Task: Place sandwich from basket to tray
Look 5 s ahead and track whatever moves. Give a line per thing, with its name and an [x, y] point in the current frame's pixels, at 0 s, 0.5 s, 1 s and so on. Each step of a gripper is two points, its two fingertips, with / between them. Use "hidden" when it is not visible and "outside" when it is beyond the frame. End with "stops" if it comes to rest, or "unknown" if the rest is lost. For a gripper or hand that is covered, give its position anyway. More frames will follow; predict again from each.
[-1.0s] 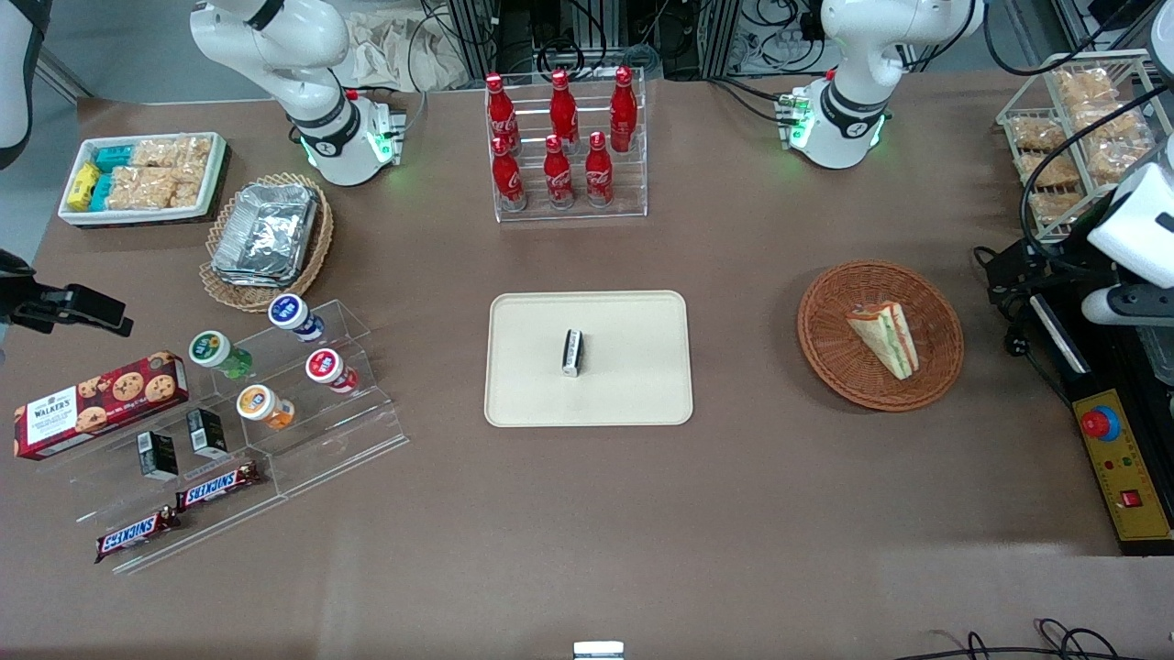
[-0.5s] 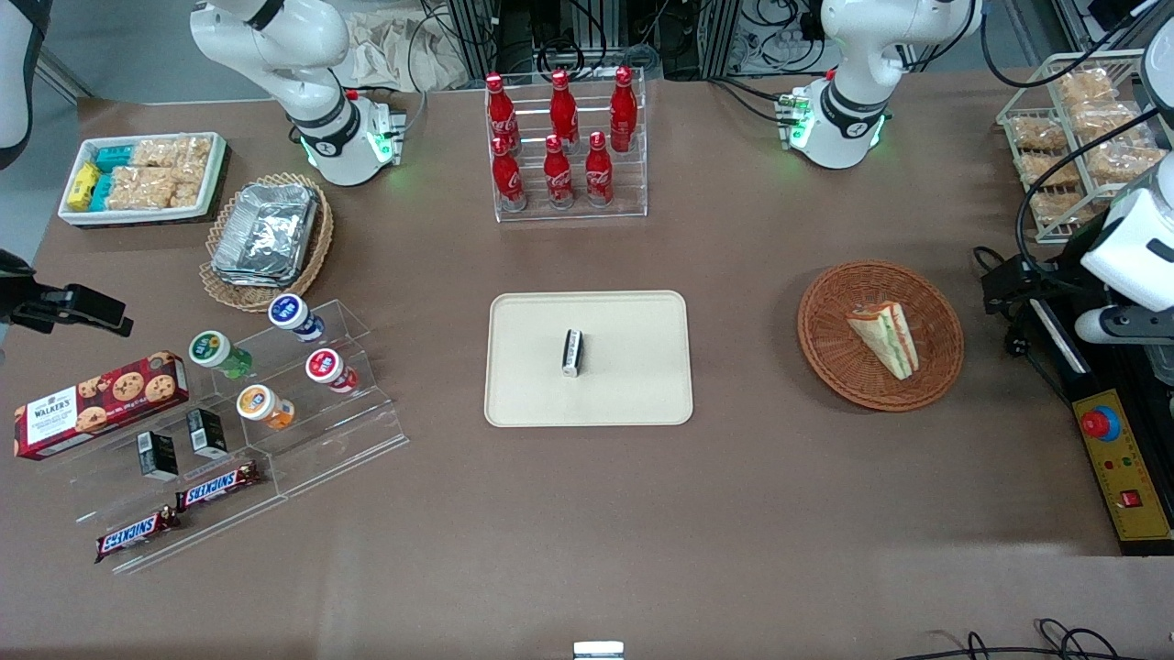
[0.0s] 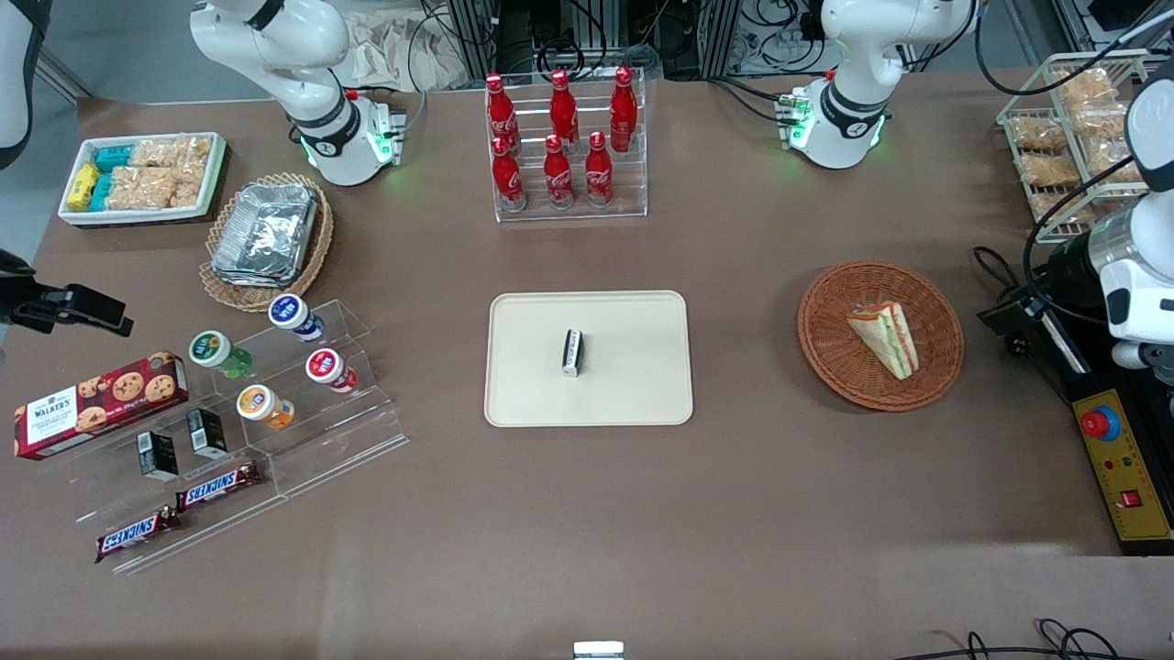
triangular sandwich: [886, 339] [886, 339] [886, 339] [886, 339] [887, 339] [896, 337] [905, 334] [941, 310] [936, 300] [803, 347] [705, 370]
gripper: [986, 320]/[1036, 279] [946, 326]/[981, 289] [913, 332]/[944, 296] [888, 330]/[918, 297] [877, 339]/[906, 308] [872, 341]/[893, 319] [885, 335]/[896, 326] [930, 294]/[941, 288] [940, 267]/[958, 265] [794, 321]/[811, 320] [688, 353]/[702, 353]

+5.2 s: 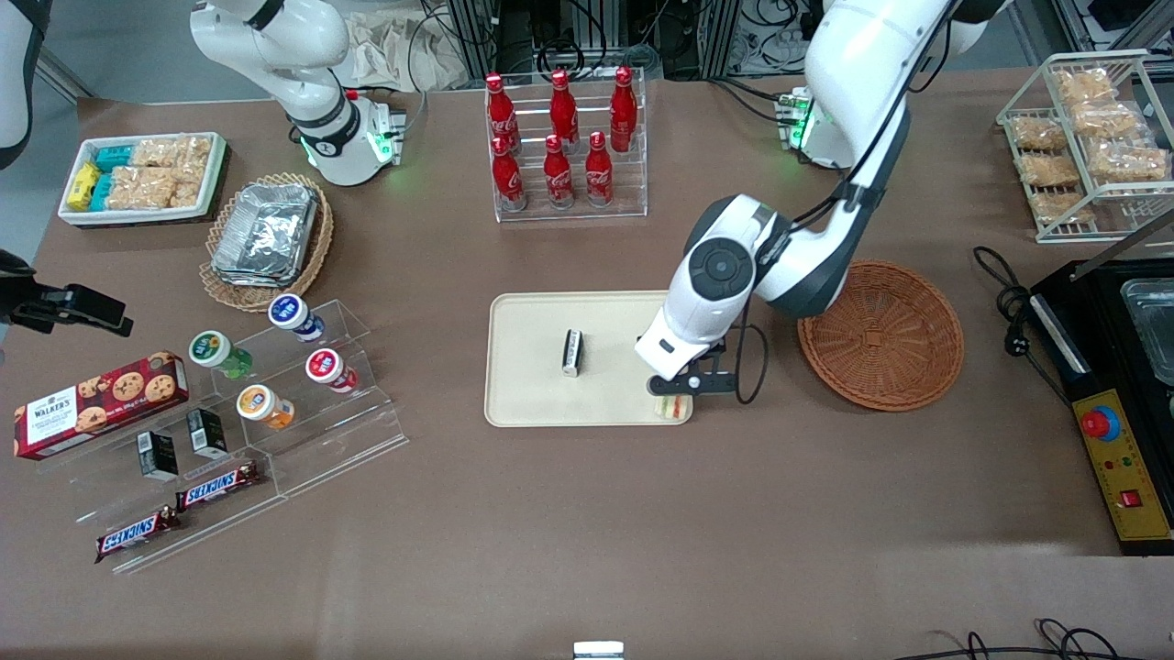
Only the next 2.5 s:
gripper: [664, 361]/[678, 361] [657, 373]/[669, 372] [643, 360]/[656, 358] [638, 358]/[682, 349] [707, 362]/[770, 359] [847, 337]/[919, 335]

